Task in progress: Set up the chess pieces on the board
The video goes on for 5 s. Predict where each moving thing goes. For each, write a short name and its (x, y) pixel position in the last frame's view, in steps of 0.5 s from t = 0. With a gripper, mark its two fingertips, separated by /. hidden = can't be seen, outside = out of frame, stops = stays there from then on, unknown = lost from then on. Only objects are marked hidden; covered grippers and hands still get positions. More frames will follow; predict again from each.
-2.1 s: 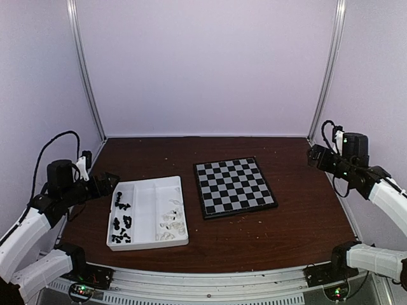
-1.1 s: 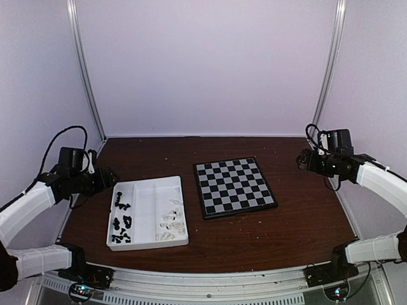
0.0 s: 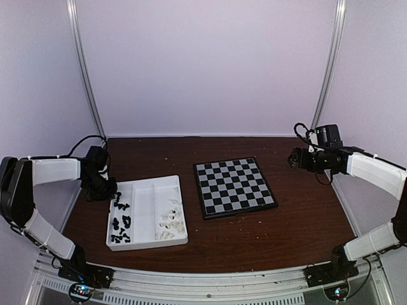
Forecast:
white plastic tray: (147, 212) (146, 212) (150, 206) (153, 201) stops
white rook: (166, 217) (165, 216) (168, 208) (170, 201) stops
white rook: (177, 212) (176, 210) (178, 203) (179, 196) stops
left gripper: (111, 197)/(117, 191) (112, 193)/(118, 189) (113, 188)/(119, 184) (117, 180)/(122, 175) (143, 155)/(146, 148) (187, 152)/(190, 147) (197, 152)/(200, 147) (202, 146)/(205, 142) (191, 159)/(200, 153) stops
right gripper: (291, 166)/(287, 159) (290, 164)/(286, 156) (281, 168)/(276, 162) (272, 174)/(266, 169) (269, 176)/(263, 172) (269, 176)/(263, 173) (270, 180)/(264, 176) (268, 180)/(263, 176) (266, 179)/(261, 175) (262, 185)/(256, 182) (257, 191)/(251, 188)

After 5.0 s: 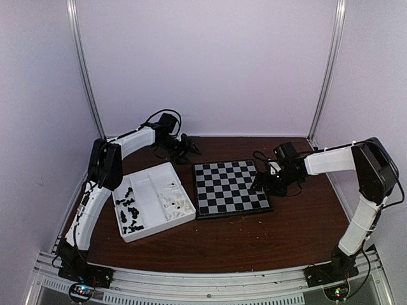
black and grey chessboard: (231, 189) (231, 191) (231, 191) (231, 191) (231, 191) (231, 191) (231, 191) (231, 191) (231, 191) (229, 195) (228, 204)
left gripper: (192, 162)/(201, 154) (178, 153)/(189, 146) (173, 152)/(181, 147) (171, 152)/(175, 148) (183, 155)/(188, 150) (174, 156)/(179, 151) (175, 156)/(180, 150) (186, 160)/(191, 154) (195, 164)/(200, 159) (194, 170)/(200, 165) (196, 177)/(202, 173)
right gripper: (256, 191)/(251, 188) (262, 195)/(256, 192) (262, 192)/(256, 189) (261, 190)/(256, 187) (261, 187)/(256, 184) (261, 187)/(256, 184) (261, 188)/(255, 185) (259, 191)/(253, 187) (257, 193)/(251, 189) (255, 194)/(249, 190) (257, 201)/(251, 198)

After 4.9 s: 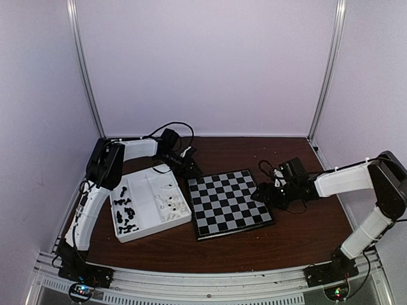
white rook: (165, 202) (163, 203) (163, 203) (163, 203) (163, 203) (163, 203) (163, 202) (163, 199) (177, 182) (185, 185) (193, 190)
left gripper: (196, 177)/(202, 173) (196, 177)/(202, 173) (175, 157)/(180, 154) (167, 192)/(171, 189) (164, 194)/(169, 192) (162, 200)/(167, 198) (161, 203)/(165, 201) (160, 199)/(164, 197) (176, 182)/(179, 180) (183, 184)/(187, 183) (191, 189)/(195, 187)
right gripper: (256, 201)/(251, 197) (263, 206)/(258, 202) (267, 201)/(263, 195) (266, 196)/(261, 190) stops

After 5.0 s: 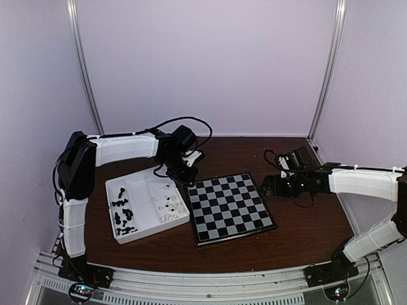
white rook: (193, 187) (200, 224) (203, 232) (203, 234) stops
left gripper: (191, 187)/(195, 185) (198, 224)/(202, 222) (200, 232)/(205, 229) (201, 235)/(205, 233) (200, 238)/(207, 234) (200, 231)/(207, 227) (175, 195)/(181, 192) (170, 195)/(175, 192) (172, 200)/(176, 199) (172, 199)/(176, 197) (171, 191)/(174, 189)

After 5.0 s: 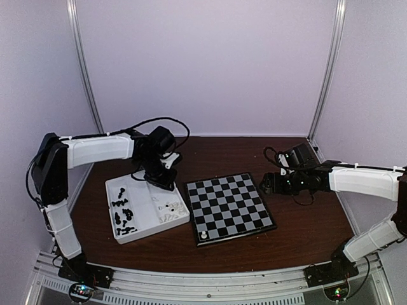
white rook: (172, 191) (206, 198) (219, 218) (223, 220) (223, 220) (223, 220) (223, 220) (223, 220) hidden hidden hidden
left gripper: (170, 191)/(174, 189) (204, 198)/(208, 195) (217, 219)/(221, 216) (218, 220)/(224, 216) (199, 201)/(205, 198) (169, 191)/(177, 187) (165, 193)/(174, 187) stops
right gripper: (264, 193)/(259, 186) (265, 193)/(259, 186) (269, 196)/(263, 188) (266, 198)/(261, 191) (254, 208)/(246, 201) (227, 220)/(221, 213) (225, 224)/(219, 218) (225, 223)/(221, 218) (226, 224)/(222, 219) (233, 219)/(229, 214) (250, 217)/(245, 212)

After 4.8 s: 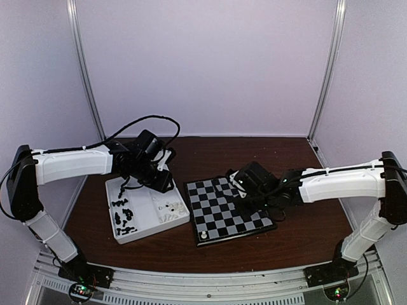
left gripper: (165, 193)/(174, 187) (167, 193)/(175, 188) (168, 193)/(176, 189) (168, 194)/(176, 189) (168, 194)/(176, 190) (165, 193)/(172, 189) (160, 191)/(165, 189) stops
right gripper: (241, 214)/(237, 209) (260, 219)/(256, 215) (270, 223)/(266, 219) (271, 224)/(266, 219) (271, 222)/(265, 215) (272, 216)/(265, 207) (272, 213)/(266, 203) (270, 212)/(264, 202) stops

